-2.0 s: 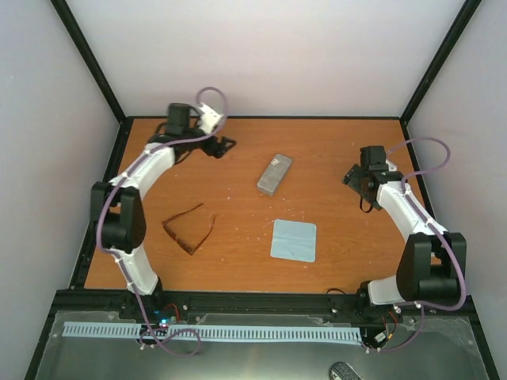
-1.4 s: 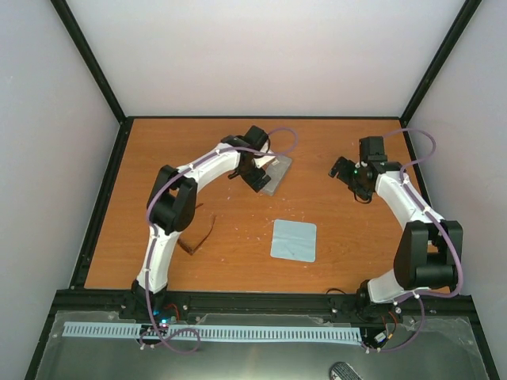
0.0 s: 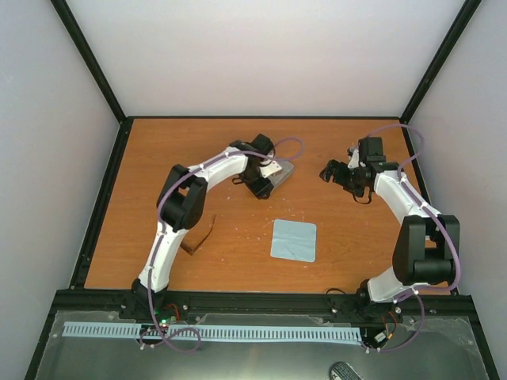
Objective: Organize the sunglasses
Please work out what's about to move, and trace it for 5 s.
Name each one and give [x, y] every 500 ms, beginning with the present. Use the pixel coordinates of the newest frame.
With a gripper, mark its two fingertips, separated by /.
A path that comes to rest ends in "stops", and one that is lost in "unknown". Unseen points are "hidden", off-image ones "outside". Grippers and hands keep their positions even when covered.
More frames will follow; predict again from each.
gray glasses case with green lining: [276, 177] [283, 165] [289, 155] [291, 150] [289, 148] [287, 147] [283, 153] [277, 160] [265, 170] [260, 177] [260, 177]
robot's left gripper: [255, 186]/[266, 197] [266, 172]/[273, 178] [275, 174]/[278, 177] [275, 171]/[278, 173] [274, 170]/[277, 172] [274, 168]/[276, 171] [275, 167]/[277, 171] [267, 165]/[272, 169] [255, 157]/[263, 162] [248, 161]/[258, 168] [251, 179]/[264, 198]
robot's right gripper: [321, 175]/[345, 186] [308, 166]/[317, 176] [302, 138]/[299, 146] [296, 143]/[293, 150] [293, 142]/[291, 147] [293, 141]/[290, 146] [288, 145]/[286, 151] [289, 149]/[287, 154] [288, 155]/[286, 159] [286, 157]/[287, 159] [290, 165]/[300, 169]

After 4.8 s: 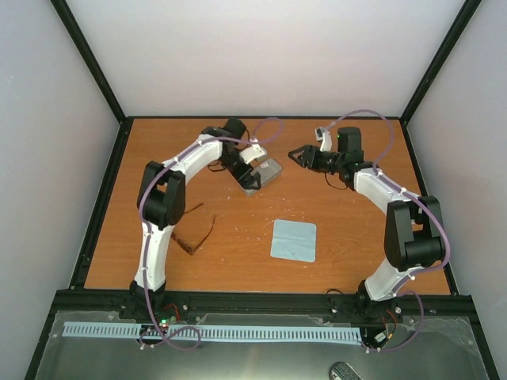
gray glasses case with green lining: [260, 177] [260, 177] [260, 177] [266, 168] [273, 156] [277, 150] [276, 146] [275, 144] [275, 145] [275, 149] [276, 152]
robot's left gripper: [246, 173]/[260, 189] [244, 166]/[259, 186] [245, 170]/[260, 189] [246, 180]/[255, 191] [264, 167]/[267, 169] [272, 168]/[270, 166] [272, 162]/[269, 161] [272, 162]/[269, 161] [274, 161]/[271, 160] [271, 155]/[270, 157] [266, 154]/[269, 159]
robot's right gripper: [289, 155]/[298, 158] [291, 168]/[300, 171] [291, 170]/[300, 174] [290, 171]/[300, 174] [304, 161]/[310, 164] [290, 150]/[296, 150] [287, 147]/[295, 149] [284, 140]/[284, 142] [282, 137]/[281, 138] [279, 142]/[280, 143] [280, 145]/[282, 148]

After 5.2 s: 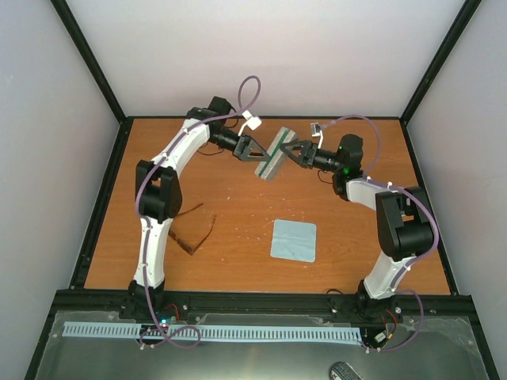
gray glasses case with green lining: [276, 154] [274, 155] [272, 156] [271, 150] [271, 149] [271, 145] [269, 138] [265, 184] [266, 171] stops
robot's left gripper: [263, 154]/[267, 159] [257, 152]/[262, 158] [249, 148]/[256, 155] [248, 156]/[251, 157] [256, 159]/[258, 160] [258, 158]/[259, 158] [250, 140]/[251, 142] [250, 169]/[250, 172] [254, 158]/[254, 161] [256, 153]/[256, 165] [256, 135]/[263, 154]
robot's right gripper: [281, 147]/[283, 150] [282, 148]/[285, 152] [280, 152]/[283, 155] [279, 146]/[283, 147] [279, 146]/[283, 147] [280, 144]/[284, 146] [301, 154]/[315, 159] [321, 165]/[340, 172] [321, 170]/[342, 178] [320, 171]/[341, 179] [323, 182]/[343, 186]

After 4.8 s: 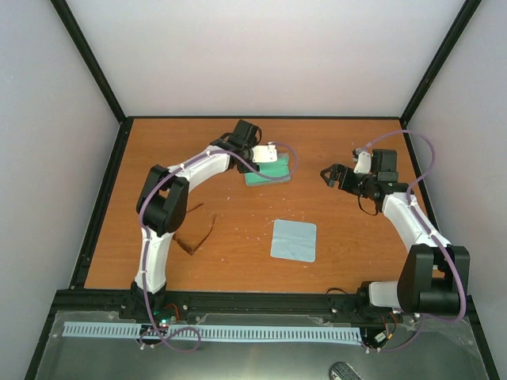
light blue cleaning cloth: [294, 241] [294, 241] [294, 241] [294, 241] [295, 240] [296, 240] [296, 239] [297, 239] [297, 239] [298, 238] [296, 226]
robot's left gripper: [254, 146]/[256, 166] [269, 160]/[275, 173] [264, 187]/[270, 196] [261, 190]/[268, 199] [260, 193]/[267, 202] [269, 206]/[274, 215] [273, 213]/[277, 221] [278, 216]/[282, 224] [285, 219]/[287, 225] [287, 222]/[287, 222] [289, 202]/[289, 202]
robot's right gripper: [322, 173]/[344, 181] [308, 212]/[323, 211] [309, 227]/[322, 226] [307, 227]/[318, 226] [308, 228]/[310, 228] [313, 227]/[314, 227] [312, 225]/[313, 225] [311, 227]/[312, 227] [313, 227]/[314, 227] [314, 225]/[315, 225] [317, 213]/[318, 213]

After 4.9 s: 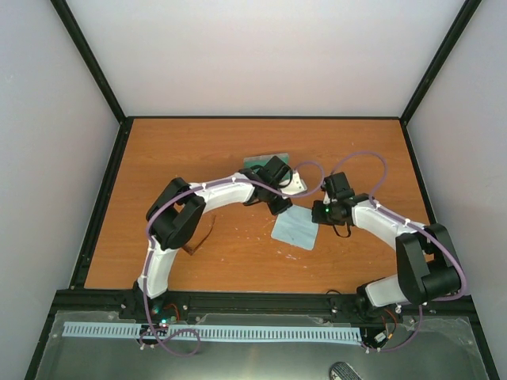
robot's left gripper: [288, 205]/[288, 205] [282, 208]/[282, 208] [279, 216]/[279, 216] [285, 206]/[285, 206] [281, 211]/[281, 211] [280, 214]/[280, 214] [276, 221]/[276, 221] [276, 222]/[277, 224] [271, 221]/[274, 226] [267, 215]/[269, 220] [266, 213]/[268, 218]
robot's right gripper: [317, 215]/[318, 216] [311, 210]/[312, 210] [311, 221]/[312, 221] [311, 208]/[312, 208] [310, 216]/[311, 216] [308, 227]/[309, 227] [303, 230]/[307, 230] [302, 232]/[309, 233] [307, 229]/[319, 231] stops

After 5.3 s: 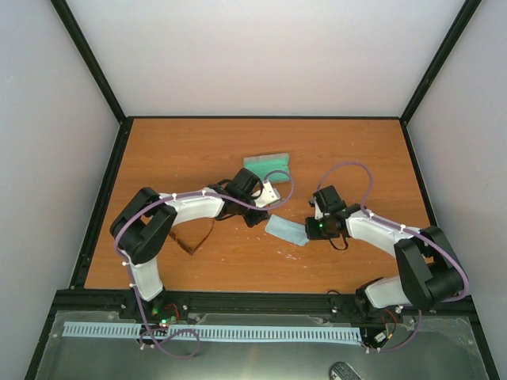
light blue cleaning cloth: [287, 230] [287, 229] [288, 229] [289, 229] [289, 229] [289, 228] [283, 218] [272, 194] [269, 178] [268, 173] [268, 174]
robot's left gripper: [265, 212]/[268, 217] [265, 212]/[268, 217] [268, 209]/[271, 215] [269, 207]/[275, 218] [270, 212]/[275, 222] [274, 218]/[274, 218] [265, 206]/[265, 206] [258, 190]/[258, 190] [257, 172]/[257, 172] [254, 167]/[254, 167] [252, 168]/[254, 170]
robot's right gripper: [308, 232]/[312, 231] [308, 226]/[309, 226] [302, 225]/[318, 226] [307, 225]/[309, 225] [307, 225]/[308, 225] [307, 225]/[308, 225] [299, 213]/[300, 213] [284, 186]/[285, 186] [283, 171]/[284, 171] stops

